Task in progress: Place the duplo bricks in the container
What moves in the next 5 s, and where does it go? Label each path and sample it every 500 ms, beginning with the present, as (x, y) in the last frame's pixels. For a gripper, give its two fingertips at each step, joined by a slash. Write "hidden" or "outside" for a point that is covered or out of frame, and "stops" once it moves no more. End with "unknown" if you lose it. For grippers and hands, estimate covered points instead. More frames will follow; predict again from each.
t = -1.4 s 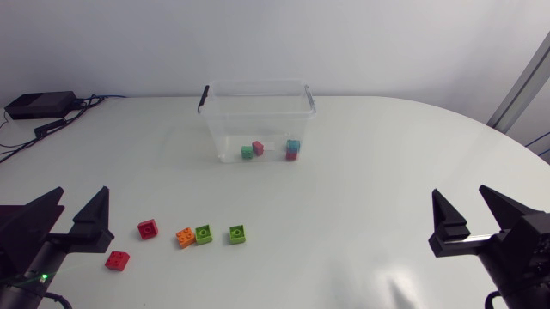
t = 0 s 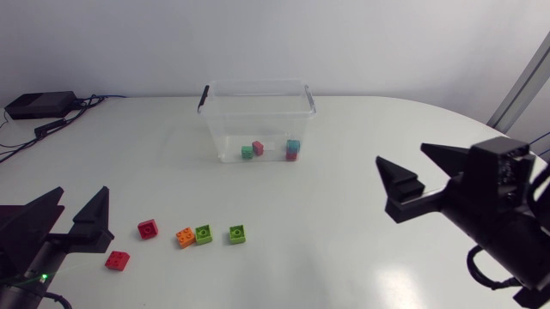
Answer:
lime green duplo brick: hidden hidden hidden hidden hidden hidden hidden hidden (253, 166) (259, 110) (267, 96)
robot's right gripper: (373, 161)/(420, 148) (292, 200)/(333, 178) (255, 224)/(294, 204) (230, 270)/(274, 254) outside outside outside outside (235, 254)/(251, 247) (253, 109)/(268, 110) (262, 99)/(273, 100)

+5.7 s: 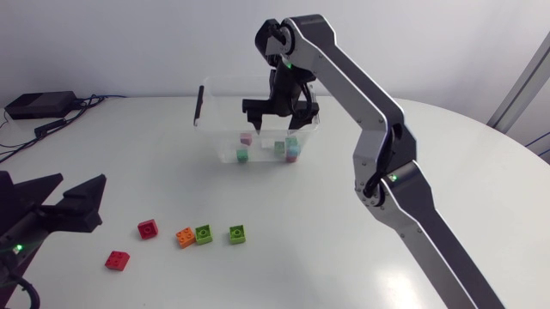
orange duplo brick: (186, 237) (186, 237) (186, 237) (186, 237) (186, 237) (186, 237) (184, 237) (180, 239) (174, 212) (171, 181) (183, 136)
robot's left gripper: (68, 181)/(113, 183) (74, 183)/(118, 186) (109, 176)/(145, 180) (151, 187)/(172, 195) (171, 218)/(181, 237) (175, 232)/(184, 252) (184, 237)/(191, 257) (182, 242)/(185, 253) (173, 218)/(177, 228) (170, 186)/(176, 195) (184, 139)/(192, 146)
robot's right gripper: (260, 131)/(292, 132) (262, 95)/(305, 98) (242, 187)/(286, 177) (224, 222)/(264, 203) (230, 239)/(256, 207) (244, 254)/(257, 218) (253, 257)/(262, 223) (238, 253)/(246, 219) (240, 245)/(244, 228) (241, 243)/(245, 231) (252, 178)/(261, 169)

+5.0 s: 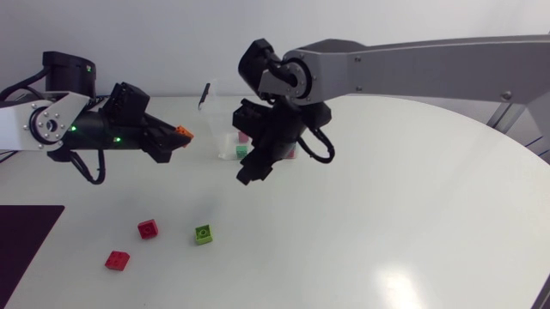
lime green duplo brick: hidden hidden hidden hidden hidden (276, 129) (260, 133) hidden hidden hidden hidden
orange duplo brick: (183, 136) (207, 104) (218, 94) (224, 112) (234, 142) (241, 144) (241, 144) hidden hidden hidden hidden
robot's left gripper: (184, 139)/(192, 146) (207, 109)/(215, 114) (218, 98)/(226, 102) (220, 97)/(229, 101) (203, 72)/(227, 84) (137, 81)/(165, 94) (126, 160)/(145, 185) (141, 201)/(150, 228) (147, 223)/(148, 252) (156, 232)/(156, 247) (145, 227)/(145, 235)
robot's right gripper: (252, 178)/(261, 169) (262, 120)/(273, 115) (266, 108)/(277, 104) (274, 98)/(285, 96) (282, 95)/(292, 93) (273, 97)/(300, 91) (222, 116)/(255, 99) (206, 194)/(229, 164) (200, 220)/(218, 184) (204, 238)/(219, 203) (204, 252)/(215, 217)

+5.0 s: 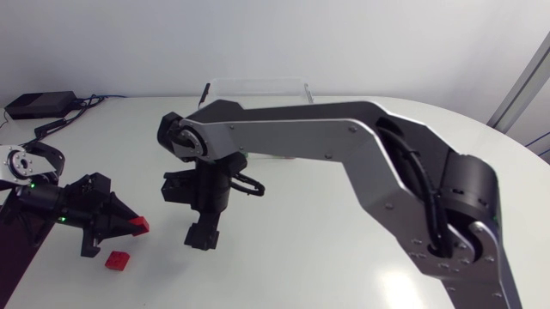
red duplo brick: (138, 226) (131, 220) (124, 215) (121, 214) (121, 212) (138, 188) (183, 129) (202, 137) (221, 145) (233, 149) (233, 149)
robot's left gripper: (145, 227)/(145, 235) (133, 214)/(134, 222) (130, 214)/(131, 222) (128, 213)/(128, 221) (126, 213)/(127, 221) (141, 192)/(142, 200) (190, 123)/(193, 129) (214, 103)/(219, 107) (223, 95)/(233, 103) (182, 72)/(206, 88) (121, 119)/(148, 138)
robot's right gripper: (204, 252)/(215, 217) (201, 254)/(209, 220) (204, 254)/(212, 222) (204, 250)/(209, 230) (216, 256)/(219, 243) (228, 218)/(233, 205) (252, 164)/(261, 155) (267, 113)/(277, 108) (274, 106)/(284, 101) (284, 97)/(294, 93) (282, 93)/(292, 90)

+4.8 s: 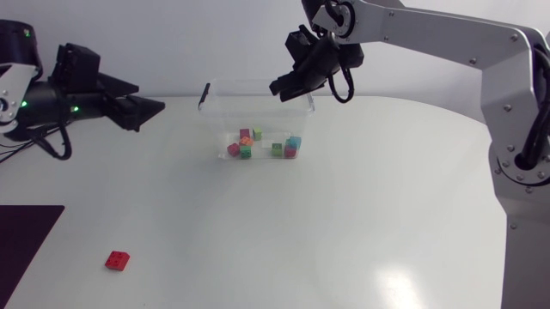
lime green duplo brick: hidden hidden (290, 107) (263, 138) stops
red duplo brick: (117, 261) (117, 261) (117, 261) (117, 261) (117, 261) (117, 261) (118, 261) (129, 233) (147, 168) (181, 110) (216, 89)
blue duplo brick: (294, 142) (294, 142) (294, 142) (266, 145) (263, 149) stops
robot's left gripper: (142, 94)/(169, 112) (117, 154)/(142, 172) (116, 161)/(141, 179) (120, 179)/(143, 198) (113, 217)/(135, 233) (106, 241)/(132, 257) (110, 258)/(131, 270) (120, 258)/(129, 264) (141, 176)/(151, 181) (179, 116)/(188, 120) (212, 95)/(221, 98)
robot's right gripper: (283, 100)/(293, 96) (282, 96)/(292, 92) (283, 95)/(303, 89) (276, 93)/(306, 85) (279, 127)/(311, 116) (291, 145)/(323, 132) (307, 148)/(341, 135) (319, 148)/(354, 135) (330, 158)/(365, 144) (333, 170)/(367, 156) (333, 176)/(367, 161)

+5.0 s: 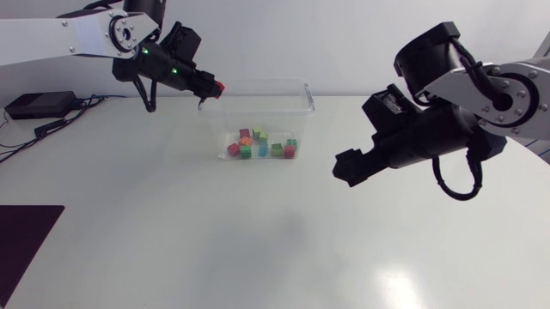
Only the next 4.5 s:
red duplo brick: (216, 89) (226, 112) (233, 132) (234, 137) stops
robot's left gripper: (212, 95)/(221, 98) (227, 90)/(239, 95) (202, 90)/(228, 99) (170, 116)/(199, 125) (122, 107)/(160, 118) (89, 127)/(131, 139) (78, 145)/(124, 157) (75, 157)/(123, 170) (66, 169)/(118, 180) (66, 184)/(116, 189)
robot's right gripper: (333, 176)/(367, 161) (333, 181)/(367, 166) (341, 172)/(376, 156) (371, 164)/(405, 152) (384, 157)/(420, 145) (399, 145)/(444, 129) (422, 153)/(475, 139) (443, 160)/(501, 150) (451, 169)/(512, 163) (439, 185)/(492, 183)

